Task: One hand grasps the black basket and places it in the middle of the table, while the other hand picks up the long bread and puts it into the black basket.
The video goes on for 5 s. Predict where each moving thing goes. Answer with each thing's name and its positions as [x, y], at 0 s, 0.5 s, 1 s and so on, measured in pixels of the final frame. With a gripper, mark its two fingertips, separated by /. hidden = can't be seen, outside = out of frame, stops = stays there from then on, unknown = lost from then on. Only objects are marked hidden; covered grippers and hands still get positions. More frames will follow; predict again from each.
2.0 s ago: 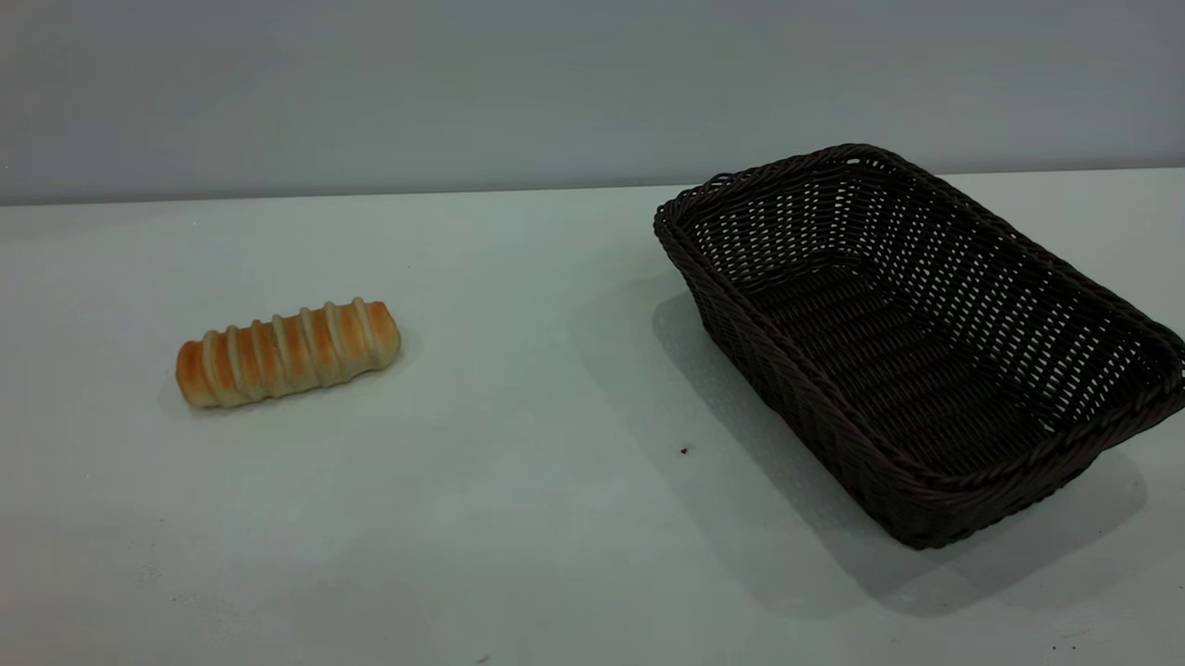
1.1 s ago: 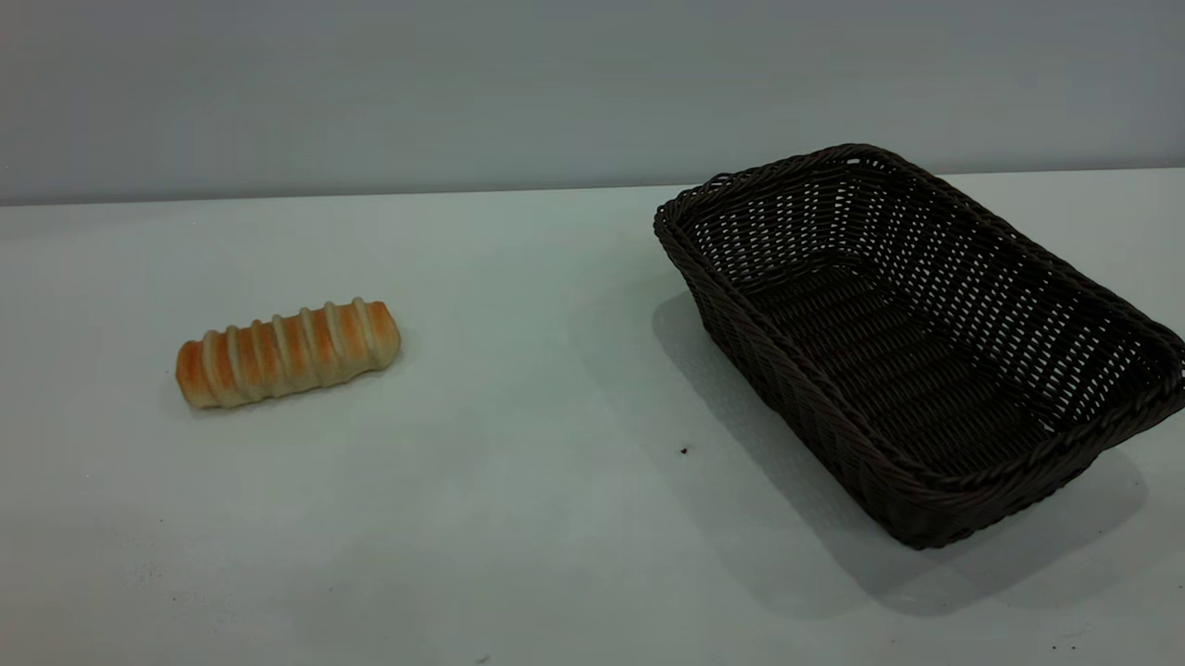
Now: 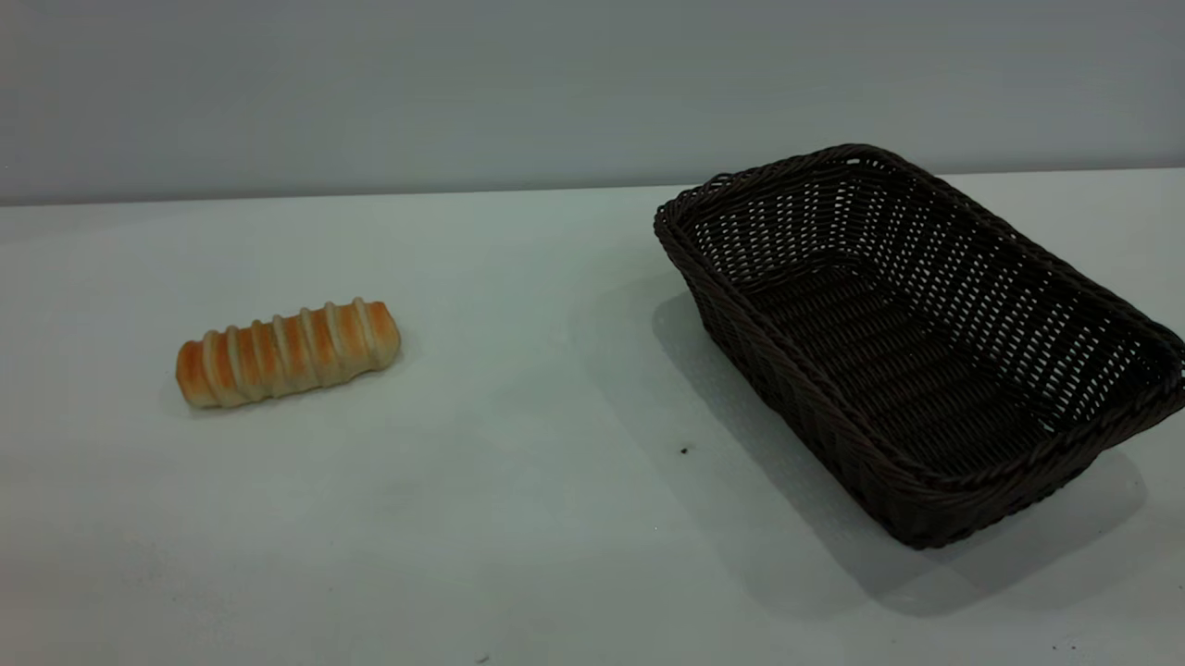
black wicker basket: [920, 344] [920, 344] [920, 344] [920, 344] [912, 342] [812, 309] [705, 287] [518, 386] [554, 410] [565, 419] [570, 424]
robot's right gripper: outside outside [1180, 308]/outside [1112, 408]/outside [1048, 404]/[1125, 468] [996, 448]/[1042, 487] [888, 340]/[922, 359] [728, 406]/[760, 414] [761, 411]/[801, 419] [971, 265]/[1040, 292] [1178, 244]/outside

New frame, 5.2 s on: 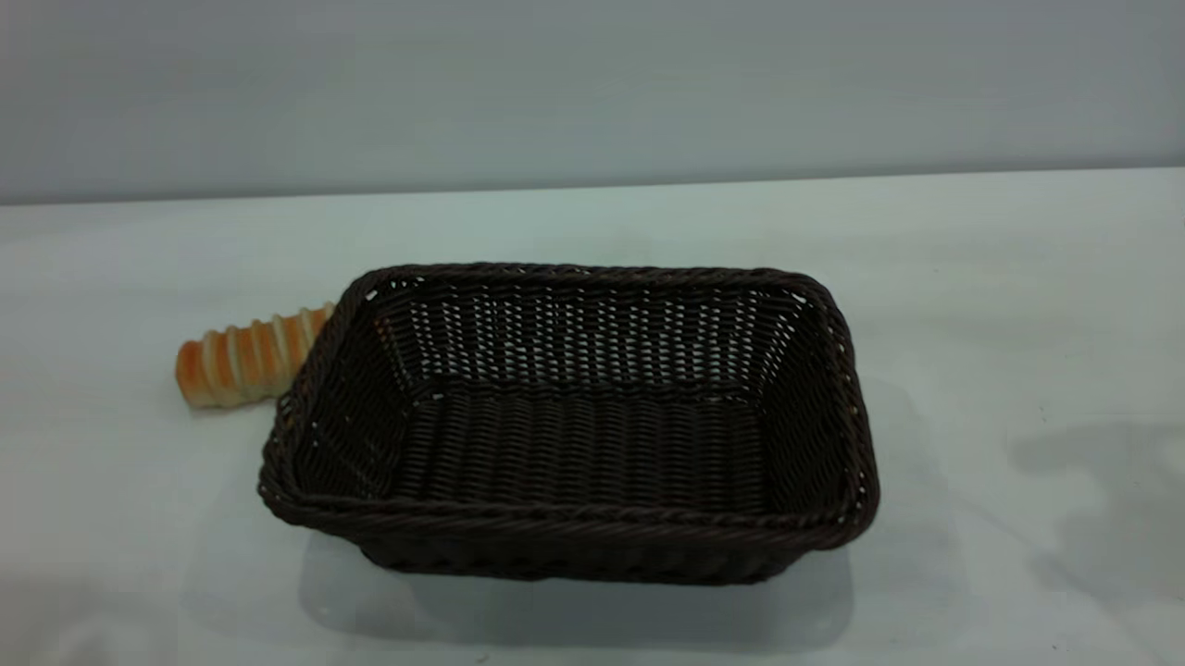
long ridged bread: [289, 353] [289, 353] [289, 353] [289, 353] [353, 341] [434, 325] [460, 452] [461, 470] stops
robot's left gripper: outside [30, 194]/[107, 218] [188, 242]/[223, 280] [241, 333]/[269, 369] [221, 156]/[227, 158] [368, 253]/[373, 256] [406, 320]/[454, 351] [44, 58]/[136, 114] outside outside outside

